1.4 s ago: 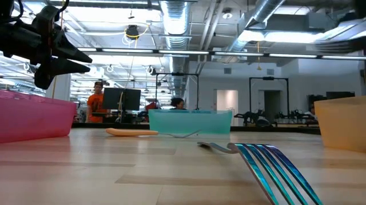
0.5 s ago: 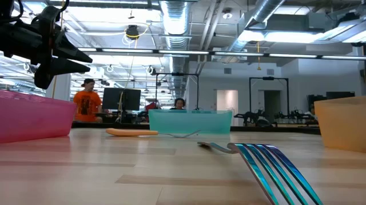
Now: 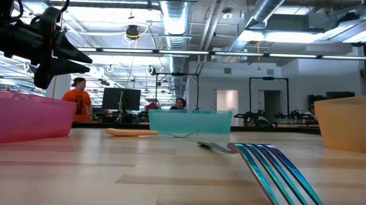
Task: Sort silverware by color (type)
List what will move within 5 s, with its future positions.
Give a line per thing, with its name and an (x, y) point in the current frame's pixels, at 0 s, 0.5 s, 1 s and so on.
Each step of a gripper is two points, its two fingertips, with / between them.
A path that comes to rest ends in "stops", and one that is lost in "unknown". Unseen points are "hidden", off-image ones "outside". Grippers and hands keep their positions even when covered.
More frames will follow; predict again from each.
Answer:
robot's left gripper: (91, 70)/(93, 62) (90, 70)/(93, 63) (90, 70)/(93, 63) (90, 70)/(93, 63) (90, 70)/(93, 63) (90, 71)/(92, 64) (89, 73)/(92, 66) (89, 74)/(91, 68) (89, 77)/(91, 70) stops
robot's right gripper: outside outside outside outside outside (356, 42)/(349, 49) (248, 23)/(243, 33) (184, 34)/(187, 41) (157, 95)/(161, 93) (151, 110)/(155, 109) (150, 138)/(154, 135)

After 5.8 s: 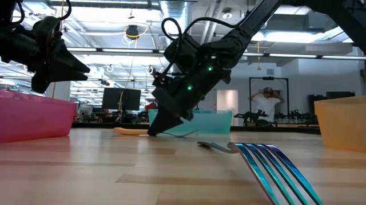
orange-handled fork: (153, 133) (147, 125) (135, 106) (124, 70) (118, 43) hidden hidden hidden (23, 2) (27, 22) (29, 50)
robot's left gripper: (88, 78)/(90, 72) (88, 78)/(90, 72) (88, 78)/(90, 72) (88, 79)/(90, 72) (88, 79)/(90, 72) (88, 79)/(90, 72) (85, 84)/(87, 78) (86, 53)/(88, 46) (80, 34)/(82, 27) (78, 31)/(79, 24) (78, 33)/(79, 25)
robot's right gripper: (156, 143)/(158, 142) (147, 134)/(149, 135) (130, 108)/(133, 109) (121, 73)/(123, 74) (110, 26)/(113, 28) outside outside outside outside outside (19, 53)/(21, 50)

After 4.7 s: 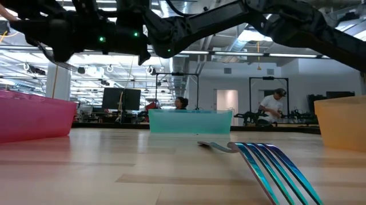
orange-handled fork: (30, 35) (29, 60) (29, 75) (30, 84) (31, 93) (31, 95) (31, 94) hidden hidden hidden hidden
robot's left gripper: (78, 32)/(79, 24) (78, 34)/(79, 27) (78, 34)/(79, 27) (78, 34)/(79, 27) (76, 38)/(78, 31) (76, 37)/(78, 31) (75, 39)/(77, 32) (75, 39)/(77, 32) (74, 42)/(76, 35) stops
robot's right gripper: (12, 20)/(15, 19) (22, 68)/(22, 64) (9, 74)/(8, 68) (19, 94)/(17, 88) (23, 97)/(21, 92) (23, 96)/(19, 89) (22, 95)/(18, 85) (22, 88)/(19, 79) (17, 78)/(17, 69) (69, 65)/(72, 59) (169, 44)/(170, 44)

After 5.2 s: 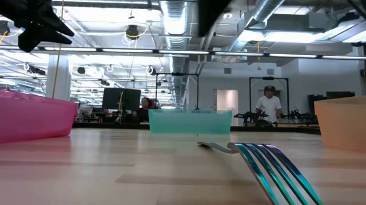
iridescent metal fork: (257, 162) (257, 162) (257, 162) (257, 162) (257, 162) (256, 162) (233, 156) (134, 122) (92, 86) (91, 65) (103, 50)
robot's right gripper: (204, 38)/(201, 38) outside (230, 79)/(208, 75) (238, 116)/(208, 110) (242, 139)/(203, 130) (238, 157)/(204, 149) (218, 154)/(207, 151) (170, 139)/(165, 137) (124, 111)/(123, 111) (106, 79)/(107, 79) (115, 64)/(117, 64)

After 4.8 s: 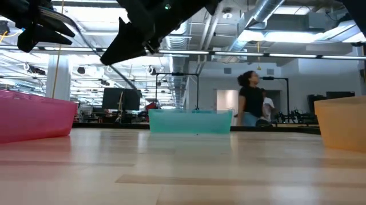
iridescent metal fork: (89, 46) (124, 57) (153, 64) (175, 78) (183, 89) (192, 108) (192, 117) (192, 124) (192, 127) hidden hidden
robot's left gripper: (74, 43)/(76, 37) (73, 44)/(76, 38) (73, 45)/(75, 39) (72, 46)/(75, 40) (72, 47)/(74, 41) (72, 47)/(74, 41) (72, 47)/(74, 42) (72, 47)/(75, 42) (72, 47)/(75, 42) (72, 47)/(75, 41) (66, 50)/(68, 43)
robot's right gripper: (103, 62)/(104, 63) (136, 68)/(137, 68) (159, 67)/(160, 66) (181, 81)/(182, 81) (187, 87)/(187, 87) (197, 108)/(197, 108) (192, 115)/(193, 115) (189, 121)/(190, 121) (189, 125)/(190, 125) (187, 110)/(189, 109) (197, 31)/(198, 34)

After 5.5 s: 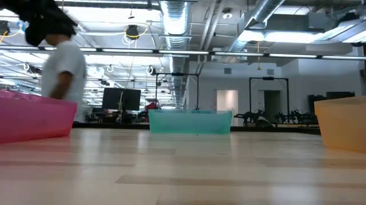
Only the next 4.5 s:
robot's left gripper: (78, 33)/(79, 26) (80, 20)/(80, 12) (68, 1)/outside (70, 14)/(60, 1) (78, 23)/(69, 12) (77, 34)/(69, 24) stops
robot's right gripper: outside outside/(269, 8) (291, 10)/(286, 20) (289, 45)/(284, 54) (286, 61)/(282, 69) stops

